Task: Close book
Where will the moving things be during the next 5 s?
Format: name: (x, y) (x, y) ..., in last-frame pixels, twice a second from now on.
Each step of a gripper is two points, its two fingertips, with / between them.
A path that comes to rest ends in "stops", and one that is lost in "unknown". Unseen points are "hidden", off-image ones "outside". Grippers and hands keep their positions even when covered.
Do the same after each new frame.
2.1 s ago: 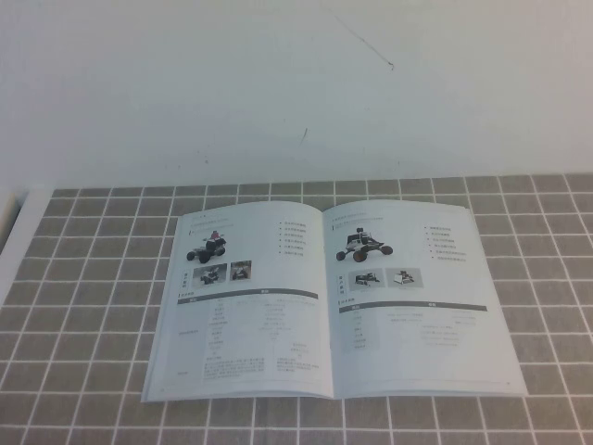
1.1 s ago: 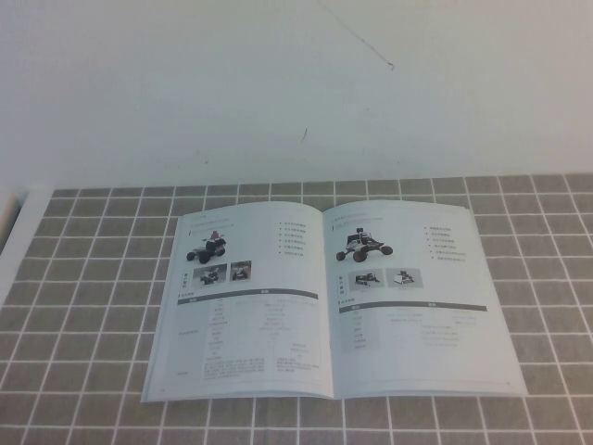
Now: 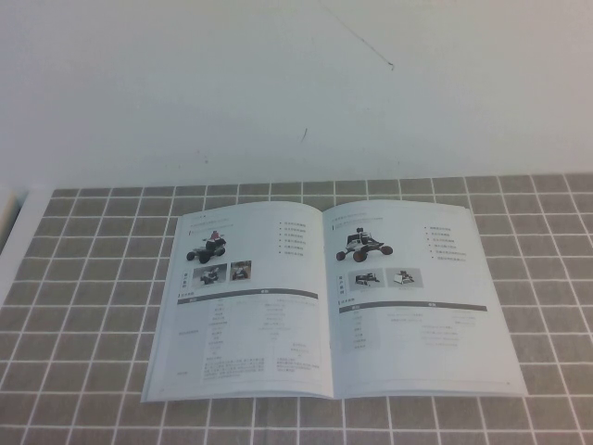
left gripper: outside outside outside outside outside outside outside outside (79, 328)/(73, 314) (139, 294)/(133, 289) (198, 261)/(192, 264)
right gripper: outside outside outside outside outside outside outside outside (572, 330)/(569, 313) (509, 324)/(504, 309) (445, 319)/(440, 306)

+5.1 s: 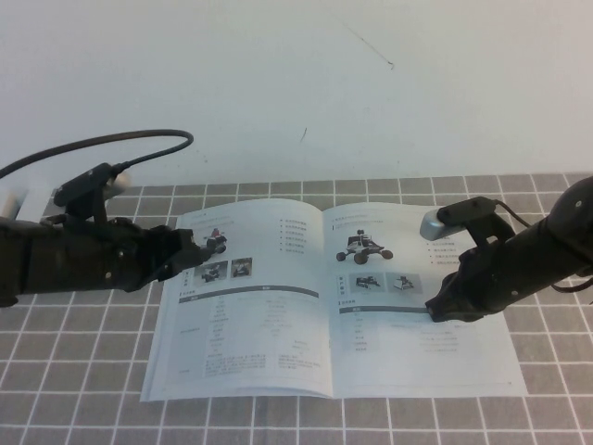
left gripper: (209, 254)/(204, 259) (205, 268)/(183, 281) (213, 294)/(165, 314) (203, 292)/(152, 307) (188, 293)/(134, 306) (190, 293)/(136, 307) (195, 291)/(144, 307) (201, 289)/(151, 308) (203, 290)/(154, 308) (210, 283)/(163, 304) (239, 251)/(195, 280)

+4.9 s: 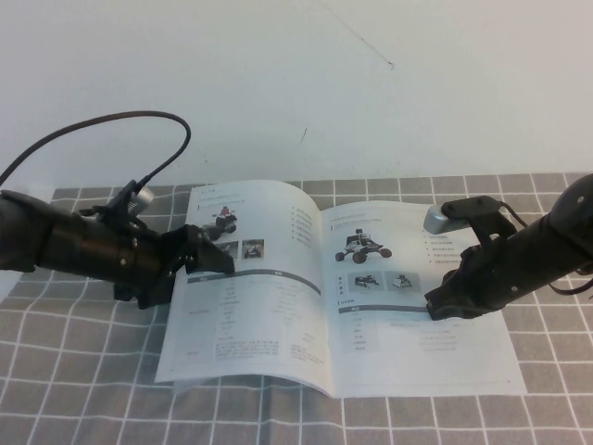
white robot catalog book: (335, 294) (331, 285) (326, 287) (323, 296) (323, 298) (325, 296) (339, 289) (367, 277) (395, 279) (408, 290) (410, 285)
left gripper: (233, 268)/(186, 294) (258, 196)/(223, 230) (243, 188)/(210, 217) (191, 251)/(146, 268) (194, 273)/(146, 288) (204, 278)/(155, 292) (240, 251)/(197, 270) (300, 187)/(265, 221) (368, 169)/(346, 205) (378, 242)/(356, 250) (419, 217)/(391, 234)
right gripper: (432, 316)/(426, 299) (431, 316)/(425, 297) (426, 315)/(421, 295) (425, 315)/(421, 295) (425, 315)/(421, 295) (425, 315)/(421, 295) (425, 315)/(421, 295) (425, 315)/(421, 295) (473, 262)/(468, 244) (566, 210)/(558, 192) outside

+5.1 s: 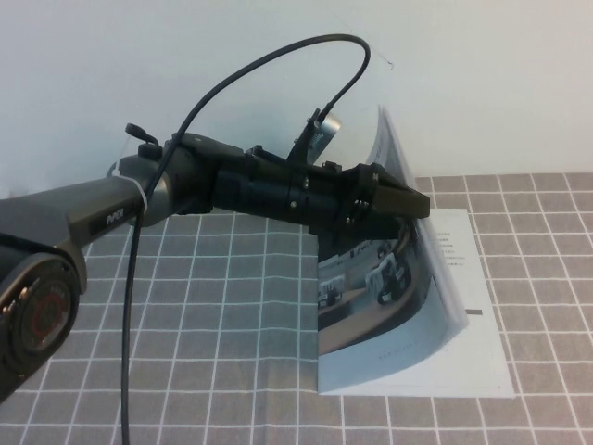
white robot catalog book: (410, 284) (413, 301) stops
left gripper: (429, 207)/(400, 227) (448, 164)/(417, 184) (315, 89)/(276, 96) (183, 14)/(135, 8) (153, 182)/(142, 208) (130, 292)/(141, 339) outside outside outside outside outside

